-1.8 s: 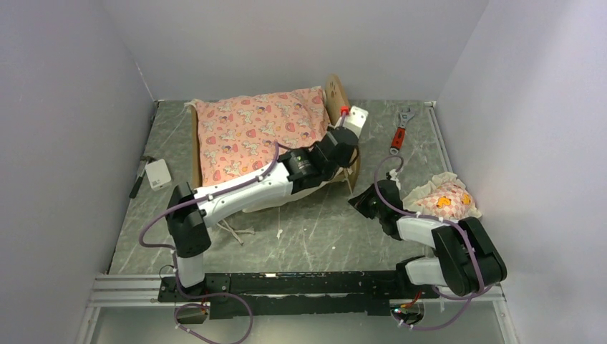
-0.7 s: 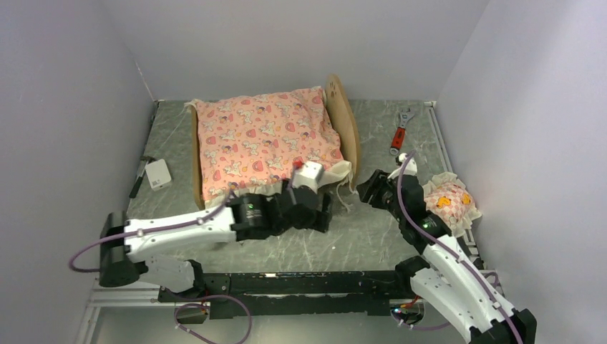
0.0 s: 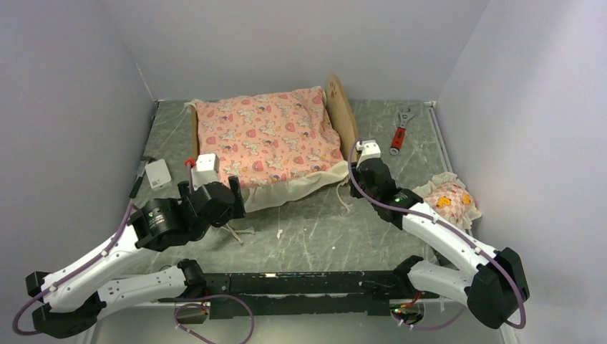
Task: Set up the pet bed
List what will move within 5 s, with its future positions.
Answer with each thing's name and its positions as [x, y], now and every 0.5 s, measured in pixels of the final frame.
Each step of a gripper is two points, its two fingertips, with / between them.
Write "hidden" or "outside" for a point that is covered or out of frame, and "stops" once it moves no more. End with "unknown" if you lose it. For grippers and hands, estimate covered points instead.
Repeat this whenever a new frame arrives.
wooden pet bed frame: [275, 146] [275, 146] [275, 146] [275, 146] [275, 146] [275, 146] [276, 146] [285, 144] [310, 139] [316, 138] [316, 138]
pink ruffled mattress with ties: [268, 145] [268, 145] [268, 145] [268, 145] [268, 145] [269, 145] [270, 145] [279, 143] [303, 139] [309, 137] [309, 137]
robot's left gripper: [211, 203]/[242, 200] [198, 197]/[231, 194] [188, 197]/[221, 193] [196, 196]/[228, 193] [195, 196]/[228, 193] [195, 196]/[228, 193] [195, 197]/[227, 194] [202, 196]/[235, 196] [229, 204]/[259, 208] [214, 208]/[244, 206] [208, 226]/[233, 214]
robot's right gripper: [351, 181]/[356, 180] [361, 189]/[361, 189] [358, 191]/[368, 195] [347, 167]/[358, 170] [351, 170]/[352, 171] [352, 196]/[354, 197] [352, 169]/[368, 171] [367, 151]/[371, 150] [398, 132]/[415, 133] [336, 173]/[357, 166] [269, 218]/[278, 198]

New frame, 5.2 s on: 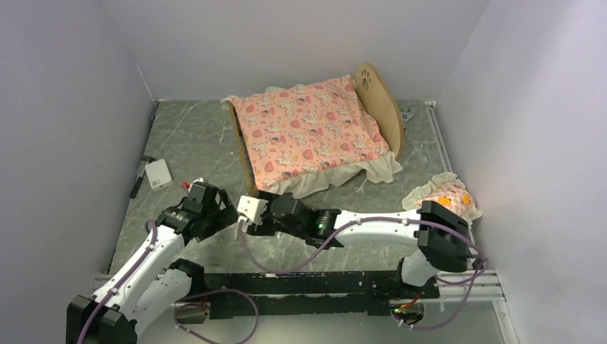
robot's left gripper: [214, 232]/[238, 218] [220, 233]/[242, 221] [226, 226]/[241, 220] [231, 225]/[243, 220] [239, 228]/[239, 228] [237, 224]/[243, 222] [234, 236]/[241, 235] [240, 236]/[240, 236] [277, 225]/[280, 225] [249, 223]/[262, 220] [234, 231]/[245, 226]
robot's right gripper: [255, 219]/[261, 199] [257, 211]/[257, 209] [282, 182]/[282, 182] [275, 188]/[276, 188] [276, 189]/[276, 189] [277, 191]/[278, 191] [278, 189]/[279, 189] [279, 190]/[279, 189] [283, 185]/[283, 185] stops

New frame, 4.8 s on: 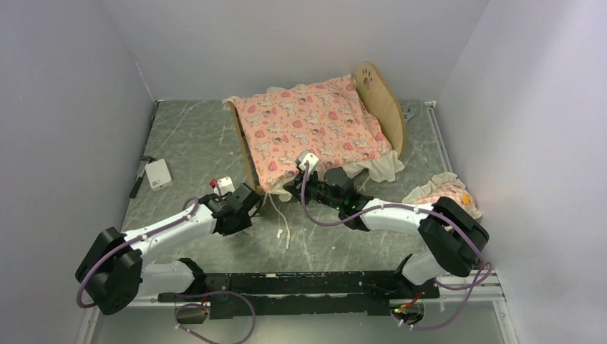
wooden pet bed frame: [319, 137] [319, 137] [319, 137] [319, 137] [319, 137] [319, 137] [319, 137] [324, 144] [329, 151] [337, 154] [345, 148]
pink ruffled mattress with ties: [311, 135] [311, 135] [311, 135] [311, 135] [311, 135] [311, 135] [311, 135] [316, 142] [322, 150] [330, 153] [339, 147]
robot's left gripper: [232, 228]/[243, 224] [243, 226]/[245, 225] [243, 211]/[243, 211] [261, 148]/[261, 148] [253, 153]/[253, 153] [252, 168]/[257, 169] [238, 172]/[258, 172] [250, 176]/[250, 176] [253, 195]/[254, 195] [256, 183]/[257, 183] [260, 165]/[265, 166]
robot's right gripper: [284, 186]/[284, 186] [283, 186]/[284, 186] [285, 187]/[285, 187] [286, 185]/[286, 185] [286, 186]/[286, 186] [283, 187]/[283, 187] [278, 188]/[278, 187] [270, 188]/[270, 188] [268, 195]/[268, 194] [272, 196]/[283, 184] [275, 205]/[288, 194]

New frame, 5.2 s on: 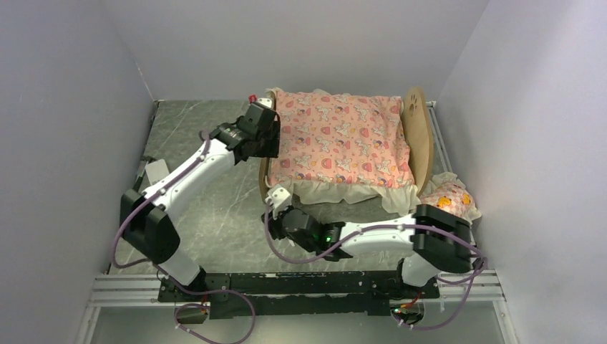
robot's left gripper: [250, 148]/[273, 150] [199, 156]/[229, 155] [191, 159]/[221, 156] [190, 160]/[220, 157] [191, 161]/[220, 157] [191, 161]/[220, 157] [198, 163]/[226, 161] [216, 189]/[241, 185] [245, 193]/[259, 189] [265, 176]/[273, 174] [220, 176]/[242, 168]
robot's right gripper: [263, 219]/[272, 210] [250, 206]/[264, 201] [260, 204]/[276, 201] [257, 201]/[271, 196] [262, 200]/[264, 199] [254, 205]/[254, 205] [249, 227]/[251, 225] [265, 236]/[276, 226] [284, 233]/[287, 231] [282, 229]/[282, 229] [245, 218]/[252, 214]

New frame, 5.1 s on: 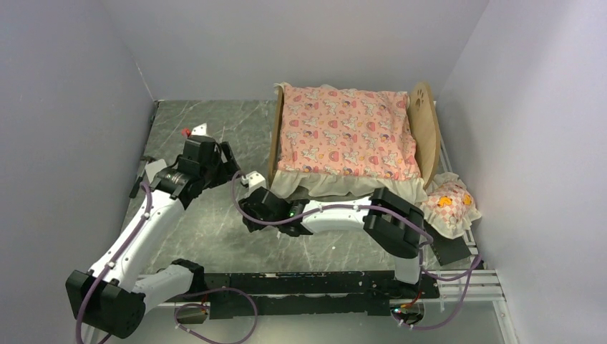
robot's left gripper: [217, 178]/[240, 170] [216, 197]/[240, 191] [209, 200]/[233, 193] [210, 200]/[234, 192] [225, 198]/[247, 192] [250, 200]/[264, 196] [266, 200]/[278, 197] [272, 200]/[273, 200] [257, 202]/[269, 201] [251, 220]/[261, 219] [263, 213]/[263, 213]
robot's right gripper: [245, 220]/[254, 214] [262, 225]/[267, 213] [257, 224]/[258, 212] [259, 226]/[259, 219] [272, 228]/[272, 228] stops

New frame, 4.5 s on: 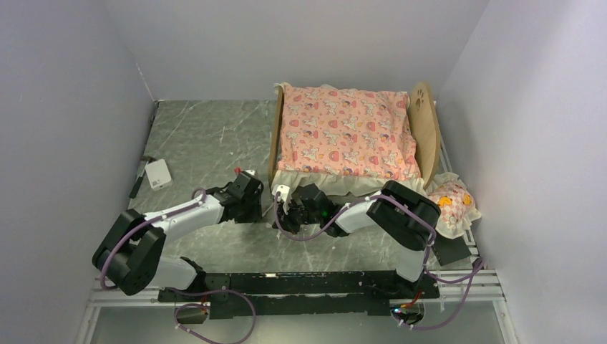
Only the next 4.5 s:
robot's left gripper: [251, 220]/[260, 219] [264, 212]/[264, 212] [266, 220]/[266, 220] [249, 223]/[263, 224] [257, 203]/[270, 202] [263, 195]/[274, 193] [267, 196]/[276, 194] [275, 198]/[275, 198] stops
robot's right gripper: [272, 227]/[272, 227] [271, 227]/[272, 226] [272, 227]/[272, 227] [272, 227]/[272, 227] [271, 227]/[271, 227] [271, 227]/[271, 227] [271, 227]/[271, 227] [270, 227]/[270, 227] [274, 213]/[274, 213] [275, 194]/[275, 194]

